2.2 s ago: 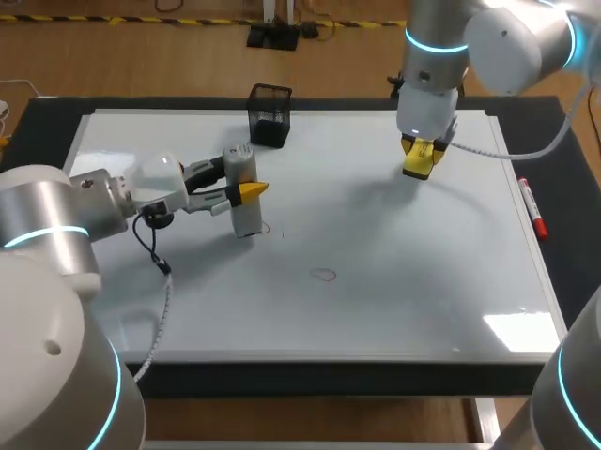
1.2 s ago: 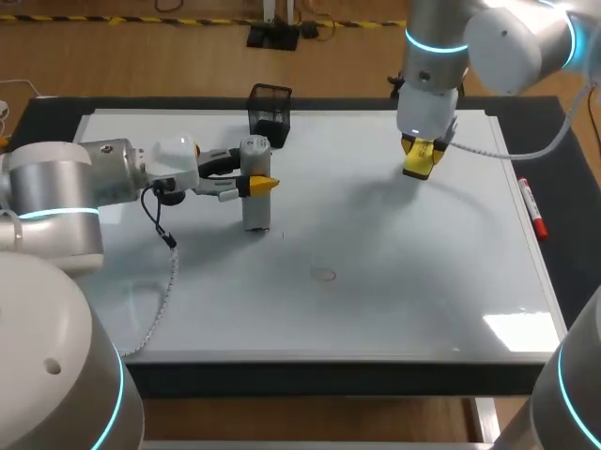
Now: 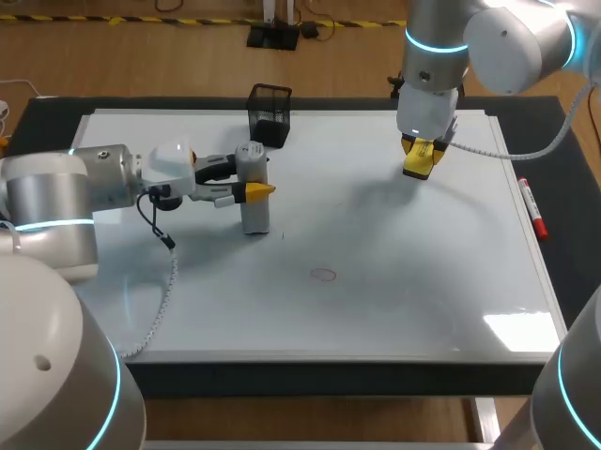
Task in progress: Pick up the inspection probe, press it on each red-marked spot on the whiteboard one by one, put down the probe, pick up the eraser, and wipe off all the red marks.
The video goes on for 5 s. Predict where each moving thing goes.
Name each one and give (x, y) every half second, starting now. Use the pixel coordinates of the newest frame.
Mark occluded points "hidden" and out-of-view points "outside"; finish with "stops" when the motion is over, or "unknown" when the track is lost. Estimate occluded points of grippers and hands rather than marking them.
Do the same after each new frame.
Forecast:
grey cylindrical inspection probe: (254, 188) (251, 183) (233, 167) (192, 150) (167, 148) (148, 149) (137, 150) stops
yellow whiteboard eraser: (422, 155) (422, 155) (422, 155) (422, 155) (422, 155) (422, 155) (410, 161) (380, 176) (338, 193) (285, 207) (252, 214)
robot's left gripper: (263, 172) (262, 168) (246, 149) (202, 131) (150, 126) (142, 129) stops
robot's right gripper: (424, 155) (424, 155) (424, 155) (424, 155) (424, 155) (424, 155) (422, 157) (398, 173) (339, 191) (281, 210) (250, 213)

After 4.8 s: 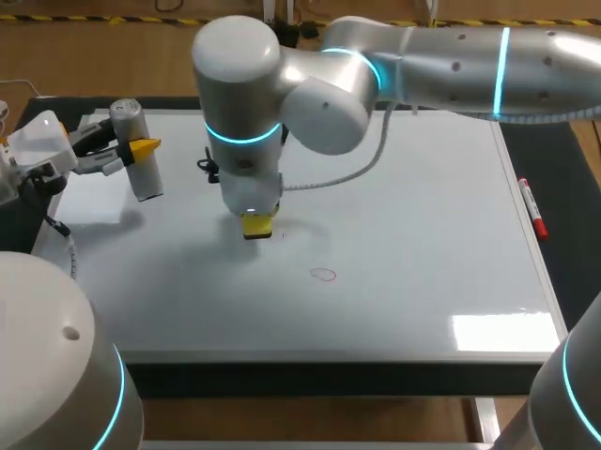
yellow whiteboard eraser: (256, 212) (246, 217) (245, 219) (255, 218) (275, 217) (295, 207) (316, 196) (360, 181) (382, 176) stops
robot's right gripper: (257, 212) (244, 217) (246, 220) (257, 220) (277, 219) (288, 212) (316, 197) (361, 182) (384, 176) stops

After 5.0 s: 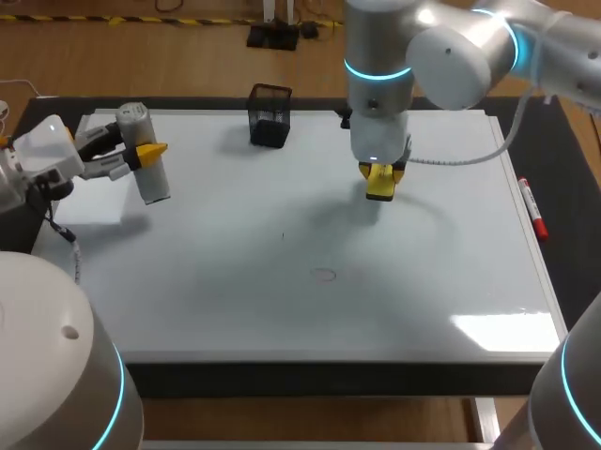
grey cylindrical inspection probe: (144, 153) (194, 173) (260, 200) (297, 224) (316, 235) (320, 237) (321, 237) (323, 237) (313, 224) (268, 199) (197, 182)
robot's left gripper: (149, 133) (203, 153) (271, 182) (313, 210) (328, 220) (334, 222) (335, 223) (336, 223) (332, 216) (279, 174) (203, 158)

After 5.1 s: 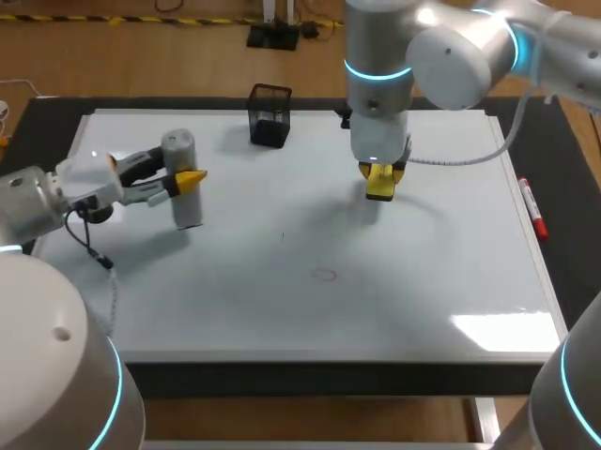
grey cylindrical inspection probe: (183, 179) (168, 186) stops
yellow whiteboard eraser: (382, 176) (382, 176) (382, 178) (360, 205) (329, 236) (307, 259) (299, 270) (304, 273) (332, 277) (340, 263) (349, 249)
robot's left gripper: (191, 158) (175, 165) stops
robot's right gripper: (384, 177) (384, 177) (384, 178) (360, 205) (331, 238) (308, 261) (299, 272) (305, 275) (332, 279) (352, 278) (351, 252)

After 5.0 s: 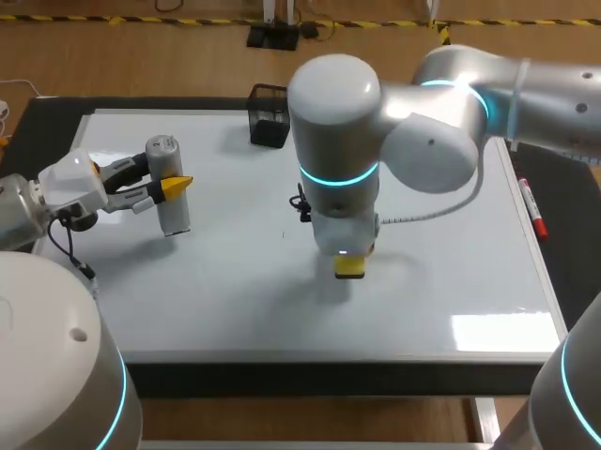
yellow whiteboard eraser: (349, 249) (348, 247) (353, 221) (349, 176) (348, 154) (346, 136) stops
robot's right gripper: (351, 252) (350, 250) (355, 225) (351, 178) (347, 147) (346, 134) (344, 137) (348, 134) (367, 121) (381, 107) (391, 81)

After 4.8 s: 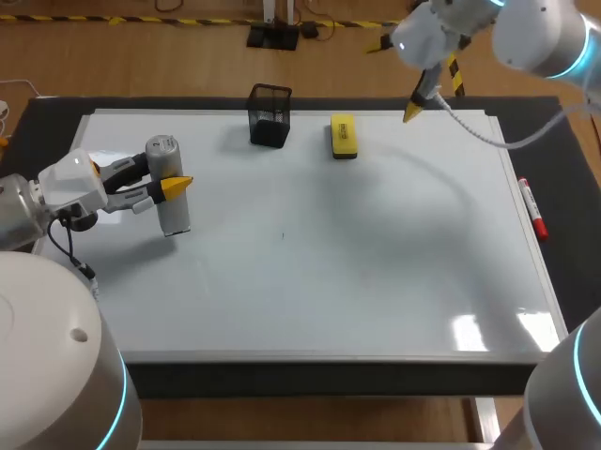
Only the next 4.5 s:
grey cylindrical inspection probe: (168, 186) (169, 185) (178, 175) (205, 133) (224, 88) (244, 56) (258, 53) (264, 57) (267, 67) (268, 78)
robot's left gripper: (175, 165) (175, 165) (184, 156) (215, 111) (236, 68) (253, 34) (269, 33) (274, 36) (275, 48) (275, 62)

